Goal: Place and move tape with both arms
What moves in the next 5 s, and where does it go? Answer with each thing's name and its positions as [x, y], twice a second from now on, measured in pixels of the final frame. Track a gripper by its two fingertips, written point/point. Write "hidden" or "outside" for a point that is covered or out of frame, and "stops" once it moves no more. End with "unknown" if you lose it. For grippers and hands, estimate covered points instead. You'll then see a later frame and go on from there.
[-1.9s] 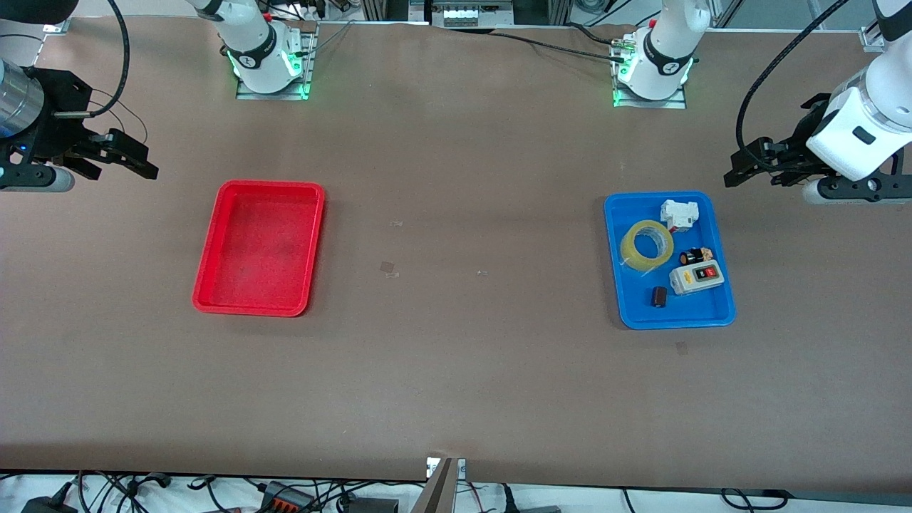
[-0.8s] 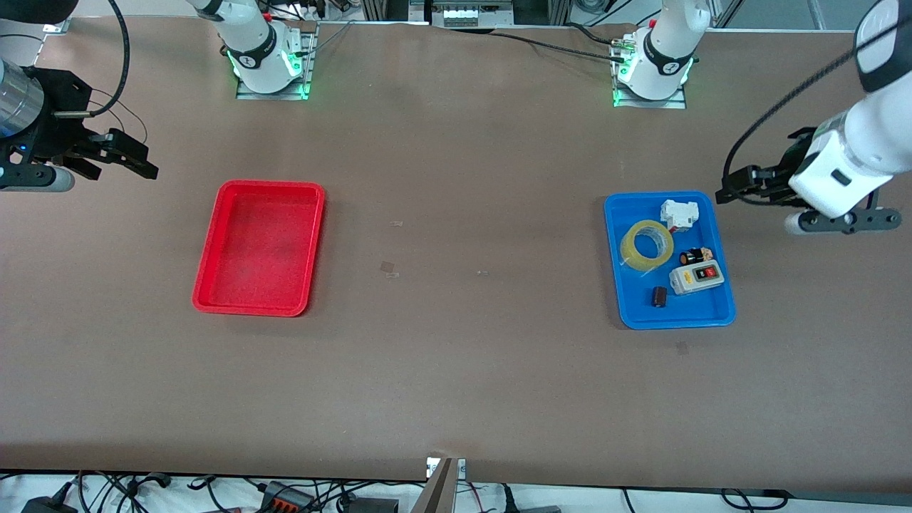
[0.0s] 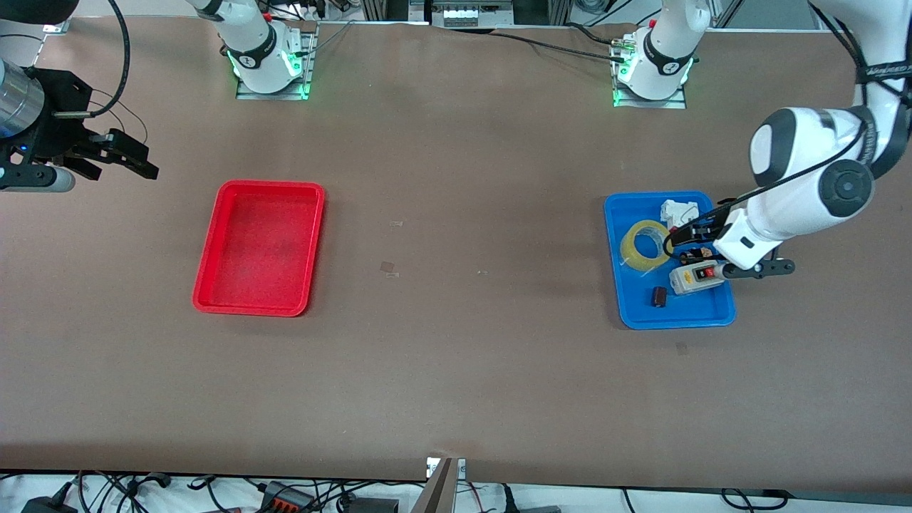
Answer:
yellow tape roll: [647, 245] [647, 245] [647, 245] [647, 245] [640, 244] [622, 242] [592, 236] [505, 223] [456, 224] [436, 230] [437, 235]
robot's left gripper: [676, 242]/[717, 238] [657, 243]/[694, 239] [647, 243]/[683, 240] [647, 243]/[676, 241] [656, 244]/[665, 243] [663, 245]/[673, 245] [606, 236]/[616, 235] [519, 220]/[529, 219] [462, 220]/[472, 218] [440, 228]/[457, 225] [439, 241]/[475, 233]
robot's right gripper: [91, 171]/[146, 172] [91, 171]/[147, 172] [92, 171]/[147, 172] [92, 171]/[147, 172] [92, 171]/[147, 172] [92, 171]/[148, 172] [92, 171]/[148, 172] [92, 172]/[148, 173] [93, 172]/[148, 174] [98, 179]/[152, 180] [131, 182]/[185, 178]

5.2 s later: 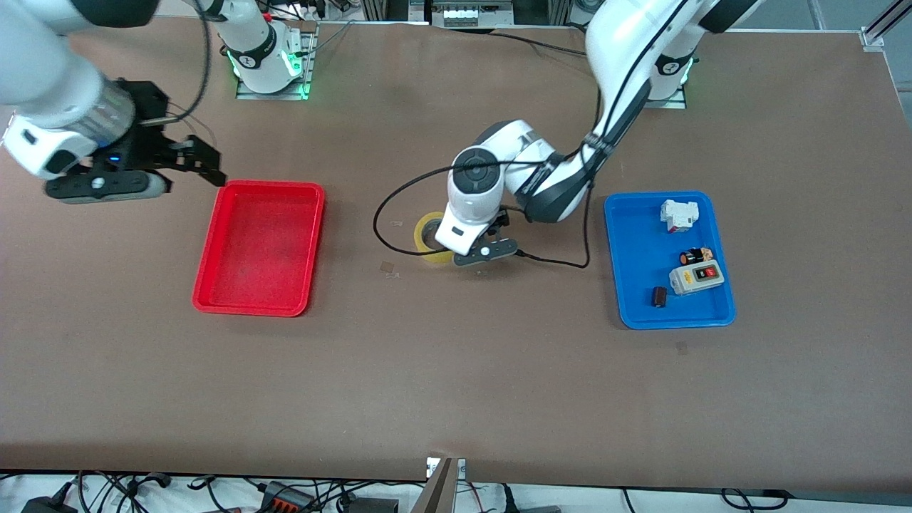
yellow tape roll: [437, 237] [437, 237] [437, 237] [437, 237] [437, 237] [437, 238] [425, 242] [365, 242] [285, 234] [262, 233] [259, 236]
robot's left gripper: [453, 239]/[491, 229] [516, 241]/[558, 224] [616, 250]/[663, 235] [709, 245]/[760, 229] [767, 235]/[819, 224] [761, 206]/[813, 202] [740, 191]/[794, 191] stops
robot's right gripper: [166, 184]/[219, 180] [274, 204]/[323, 201] [351, 222]/[394, 219] [389, 233]/[427, 228] [398, 240]/[435, 235] [403, 243]/[432, 239] [413, 245]/[421, 244] [334, 248]/[342, 249] [254, 232]/[262, 232] [236, 233]/[243, 233] [238, 239]/[246, 239]

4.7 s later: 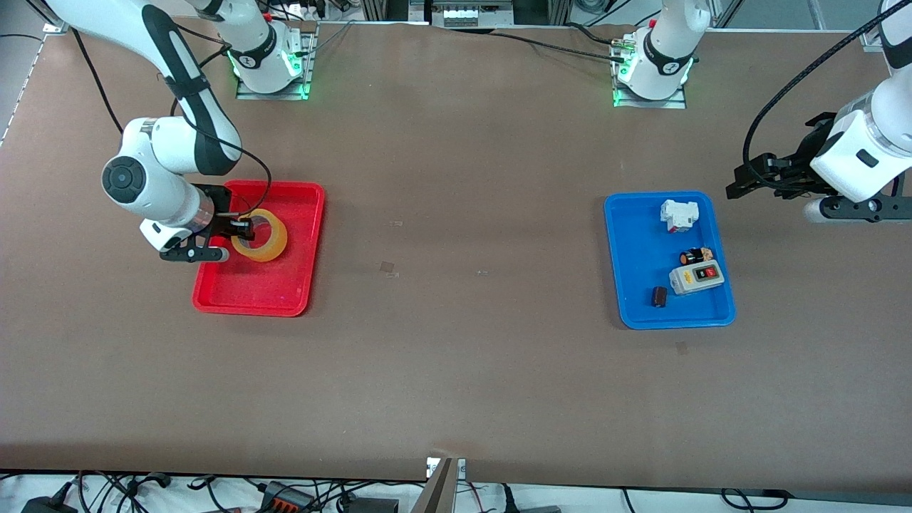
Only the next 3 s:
robot's right gripper: [236, 236]/[243, 236] [238, 239]/[245, 240] [217, 242]/[248, 243] [166, 248]/[207, 250] [97, 214]/[148, 216] [34, 150]/[95, 152] [46, 151]/[105, 154]

